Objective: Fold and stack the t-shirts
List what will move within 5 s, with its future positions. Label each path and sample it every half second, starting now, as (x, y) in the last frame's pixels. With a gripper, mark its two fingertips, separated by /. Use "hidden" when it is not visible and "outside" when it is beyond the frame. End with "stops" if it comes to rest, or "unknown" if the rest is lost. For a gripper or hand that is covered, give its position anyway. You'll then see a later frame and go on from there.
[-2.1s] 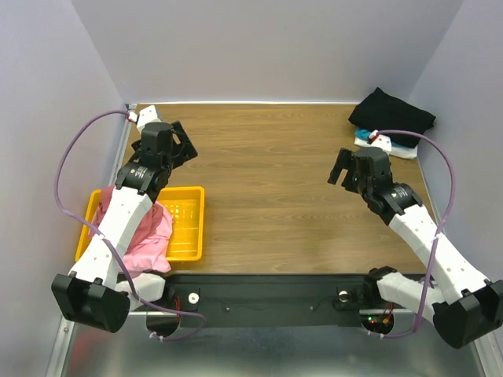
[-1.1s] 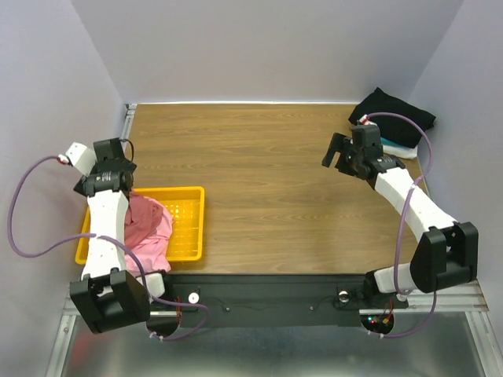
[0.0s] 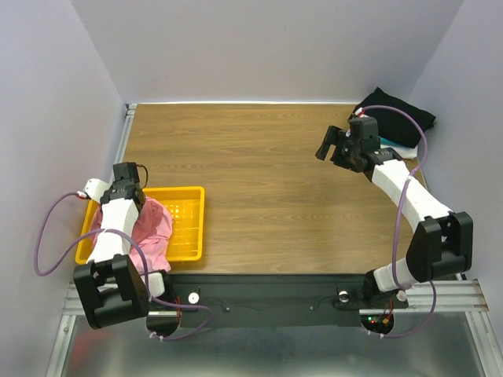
coral red t-shirt: (127, 219) (128, 210) (159, 108) (261, 149) (284, 193) (284, 192) (284, 191) (284, 195) stops
robot's left gripper: (129, 216)/(132, 209) (108, 178)/(108, 177) (153, 70)/(153, 70) (215, 140)/(232, 128) (222, 183)/(243, 177) (230, 185)/(252, 182) (230, 175)/(252, 172) (226, 156)/(247, 149) (260, 189)/(281, 184) (267, 187)/(287, 185) (265, 198)/(278, 197)
robot's right gripper: (317, 153)/(340, 162) (317, 154)/(340, 162) (316, 155)/(339, 163) (332, 144)/(356, 154) (312, 172)/(334, 180) (288, 172)/(301, 176) (292, 148)/(292, 148) (291, 174)/(291, 174) (295, 207)/(295, 207) (293, 201)/(293, 201) (294, 201)/(294, 201)

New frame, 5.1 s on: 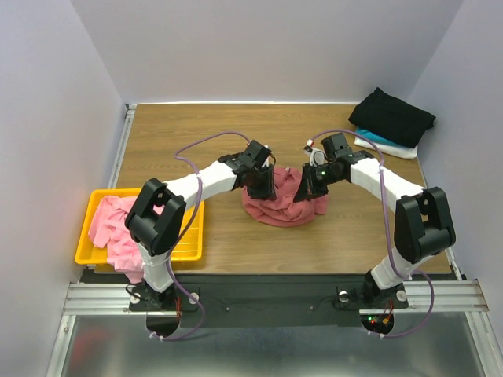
coral red t-shirt: (284, 196) (272, 191) (258, 184) (247, 179) (246, 178) (246, 165) (262, 131) (266, 155) (242, 176) stops
robot's left gripper: (268, 199)/(276, 198) (266, 189)/(266, 189) (231, 145)/(231, 145) (228, 153)/(228, 153) (226, 154)/(226, 154) (207, 142)/(207, 142) (166, 134)/(166, 134) (178, 147)/(178, 147) (187, 161)/(187, 161) (190, 164)/(190, 164) (185, 163)/(185, 163)
robot's right gripper: (294, 201)/(294, 201) (295, 197)/(298, 198) (304, 191)/(320, 196) (293, 192)/(307, 197) (273, 192)/(283, 196) (282, 174)/(282, 174) (349, 122)/(349, 122) (356, 138)/(359, 140) (334, 171)/(348, 180) (282, 153)/(296, 157) (291, 148)/(306, 152)

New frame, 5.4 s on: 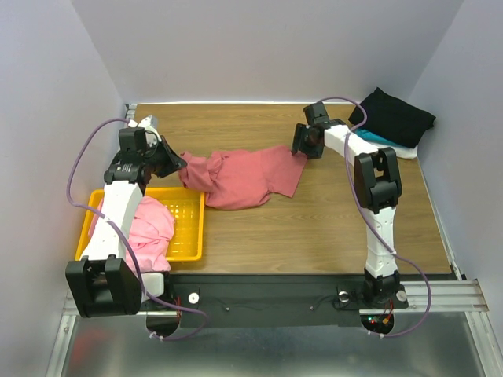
coral red t-shirt: (242, 176) (244, 174) (256, 162) (263, 163) (268, 168) (270, 169) (271, 169) (273, 169) (277, 170) stops
robot's left gripper: (185, 163)/(185, 163) (186, 165)/(186, 165) (186, 146)/(186, 146) (167, 129)/(186, 116) (233, 125)/(258, 121) (251, 147)/(274, 148) (258, 154)/(261, 154) (269, 167)/(269, 167) (225, 154)/(247, 152) (200, 162)/(223, 158) (210, 169)/(211, 169)
robot's right gripper: (293, 153)/(308, 157) (302, 155)/(302, 155) (317, 135)/(317, 135) (349, 94)/(349, 94) (337, 186)/(337, 186) (338, 185)/(338, 185) (349, 178)/(349, 178) (370, 171)/(370, 171) (375, 170)/(375, 170) stops

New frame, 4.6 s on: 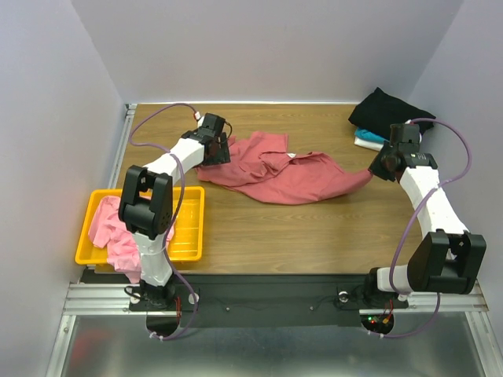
coral red t-shirt: (277, 170) (277, 170) (277, 170) (277, 170) (286, 170) (294, 177) (295, 183) stops
robot's left gripper: (200, 165)/(222, 162) (210, 173)/(210, 173) (188, 166)/(204, 162) (198, 169)/(208, 166) (216, 173)/(216, 173) (304, 195)/(304, 196) (256, 162)/(277, 163) (230, 168)/(252, 163) (228, 169)/(250, 164) (221, 167)/(244, 161) (224, 157)/(245, 154)
robot's right gripper: (373, 170)/(373, 170) (375, 171)/(375, 171) (372, 172)/(372, 172) (371, 172)/(371, 172) (379, 171)/(379, 171) (392, 161)/(399, 166) (345, 168)/(361, 178) (317, 206)/(333, 212) (318, 210)/(331, 215) (318, 211)/(319, 211) (318, 211)/(318, 211)

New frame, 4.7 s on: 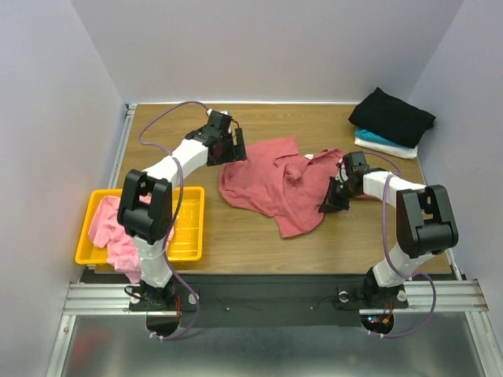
coral red t-shirt: (292, 183) (292, 183) (292, 183) (294, 179) (294, 159) (293, 120) (323, 136) (331, 154) (309, 127) (334, 94) (339, 133)
robot's left gripper: (222, 162)/(245, 158) (226, 152)/(245, 150) (233, 154)/(240, 153) (233, 153)/(233, 153) (191, 107)/(191, 107) (169, 68)/(169, 68) (156, 75)/(156, 75) (190, 66)/(190, 66) (221, 72)/(221, 72) (202, 53)/(202, 53) (168, 64)/(168, 64)
robot's right gripper: (318, 211)/(318, 211) (318, 211)/(318, 211) (319, 212)/(319, 212) (322, 194)/(322, 194) (367, 122)/(367, 122) (448, 41)/(448, 41) outside outside (404, 54)/(404, 54) outside outside

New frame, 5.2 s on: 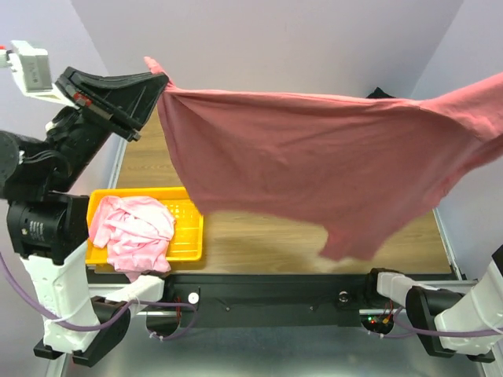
coral red t-shirt: (333, 159) (319, 176) (305, 192) (299, 200) (299, 202) (299, 204) stops
robot's left gripper: (169, 68)/(169, 68) (223, 118)/(223, 118) (227, 140)/(227, 140) (218, 146)/(218, 146) (214, 148)/(214, 148) (209, 151)/(209, 151) (207, 159)/(207, 159) (200, 168)/(216, 166) (196, 141)/(215, 137) (199, 152)/(216, 146) (202, 154)/(218, 147)
robot's right gripper: outside (447, 39)/(447, 39) (369, 117)/(369, 117) (363, 124)/(363, 124) (370, 137)/(370, 137) (371, 152)/(371, 152) (372, 164)/(372, 164) (372, 179)/(373, 179) (371, 151)/(384, 159) (358, 143)/(367, 149) (352, 142)/(362, 147)

